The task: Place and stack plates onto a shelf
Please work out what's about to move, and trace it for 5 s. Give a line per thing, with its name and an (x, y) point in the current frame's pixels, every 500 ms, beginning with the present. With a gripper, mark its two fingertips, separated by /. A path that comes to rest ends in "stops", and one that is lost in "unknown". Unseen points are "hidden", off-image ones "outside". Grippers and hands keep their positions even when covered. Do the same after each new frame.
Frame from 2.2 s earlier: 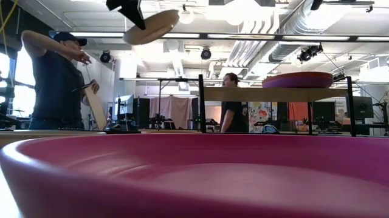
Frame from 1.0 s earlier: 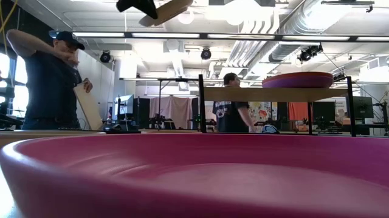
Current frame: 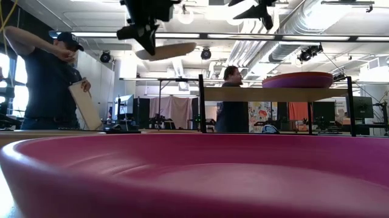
beige plate: (166, 51) (176, 56) (188, 49) (196, 43) (198, 42) (201, 38) (204, 35) (226, 34) (252, 33) (278, 33) (301, 44)
robot's left gripper: (154, 55)/(154, 55) (160, 60)/(160, 60) (163, 54)/(163, 54) (172, 48)/(172, 48) (172, 48)/(171, 49) (176, 47)/(173, 50) (175, 37)/(174, 42) (179, 22)/(180, 26) (171, 10)/(173, 13) (164, 1)/(167, 2) (164, 1)/(167, 3)
robot's right gripper: (228, 8)/(232, 18) (220, 31)/(226, 39) (217, 34)/(223, 42) (218, 35)/(224, 43) (222, 41)/(223, 42) (223, 43)/(223, 43) (231, 38)/(231, 38) (238, 41)/(238, 41) (263, 32)/(263, 32) (303, 33)/(303, 33) (330, 47)/(330, 47)

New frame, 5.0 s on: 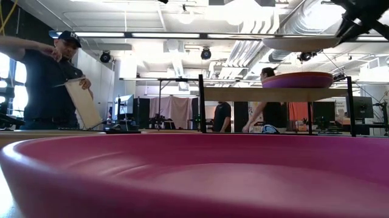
beige plate: (301, 44) (308, 50) (311, 56) (306, 64) (304, 68) (301, 72) (300, 73) stops
robot's left gripper: (164, 1)/(167, 3) (164, 1)/(167, 2) (162, 3)/(165, 4) (160, 7)/(163, 9) (160, 10)/(163, 12) (159, 11)/(163, 12) (160, 11)/(163, 12) (159, 11)/(163, 12) (159, 16)/(162, 16) (157, 25)/(161, 21) (156, 34)/(160, 29)
robot's right gripper: (330, 47)/(330, 47) (337, 54)/(337, 54) (344, 59)/(344, 59) (335, 68)/(335, 68) (331, 71)/(331, 71) (329, 69)/(332, 71) (323, 69)/(329, 71) (327, 71)/(334, 73) (314, 47)/(319, 52) (302, 28)/(306, 35) (290, 27)/(293, 36)

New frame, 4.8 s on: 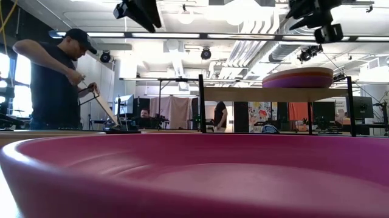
pink plate: (231, 180) (231, 180) (231, 180) (231, 180) (238, 180) (247, 180) (258, 179) (243, 173) (250, 165) (277, 78) (285, 24)
robot's right gripper: (287, 20)/(290, 28) (286, 38)/(291, 47) (283, 58)/(288, 71) (299, 113)/(305, 124) (320, 135)/(325, 146) (315, 153)/(323, 162) (321, 159)/(321, 160) (314, 143)/(314, 143) (312, 125)/(312, 125) (313, 84)/(313, 84) (309, 37)/(309, 37)

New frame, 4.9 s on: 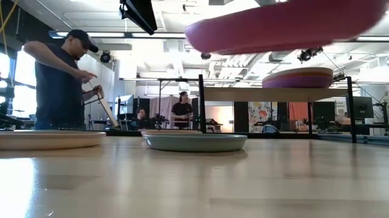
pink plate: (286, 25) (284, 17) (296, 16) (303, 18) (308, 20) (307, 20) (298, 20) (300, 37) (297, 49) (294, 61) (291, 69)
robot's left gripper: (154, 34)/(156, 31) (154, 34)/(156, 31) (155, 34)/(157, 30) (155, 34)/(157, 30) (164, 37)/(166, 35) (166, 39)/(169, 38) (170, 37)/(173, 36) stops
robot's right gripper: (309, 43)/(309, 43) (313, 29)/(313, 29) (325, 25)/(325, 25) (340, 28)/(340, 28) (338, 22)/(338, 22) (339, 21)/(339, 21) (331, 23)/(331, 23) (331, 41)/(331, 41) (326, 54)/(326, 54) (321, 65)/(321, 65) (321, 66)/(321, 66)

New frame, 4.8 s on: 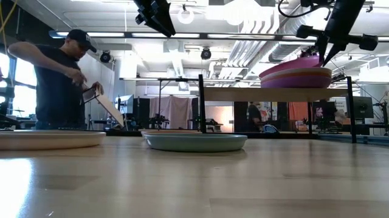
beige plate: (296, 74) (293, 74) (291, 74) (289, 74) stops
orange plate: (296, 78) (293, 78) (291, 78) (289, 78) stops
purple plate: (296, 82) (293, 82) (291, 82) (289, 82) stops
robot's right gripper: (321, 66)/(321, 66) (320, 67)/(321, 67) (319, 68)/(319, 68) (319, 68)/(319, 68) (316, 68)/(316, 68) (317, 68)/(317, 68) (318, 68)/(318, 69) (317, 69)/(317, 69) (315, 68)/(320, 70) (312, 60)/(319, 62) (290, 45)/(296, 49)

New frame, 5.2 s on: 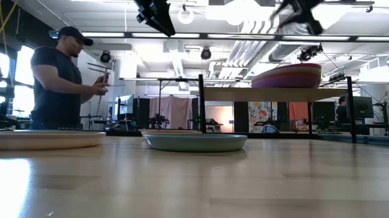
robot's left gripper: (171, 36)/(174, 35) (174, 33)/(177, 32) (175, 32)/(178, 31) (175, 33)/(178, 31) (175, 33)/(178, 31) (175, 33)/(178, 31) (160, 45)/(162, 44) (140, 83)/(140, 84) (148, 106)/(144, 109) (153, 124)/(149, 128) (151, 136)/(147, 141)
robot's right gripper: (268, 22)/(271, 28) (245, 42)/(250, 48) (238, 41)/(243, 47) (244, 54)/(250, 57) (251, 72)/(257, 74) (263, 75)/(270, 76) (251, 59)/(257, 61) (242, 30)/(249, 34) stops

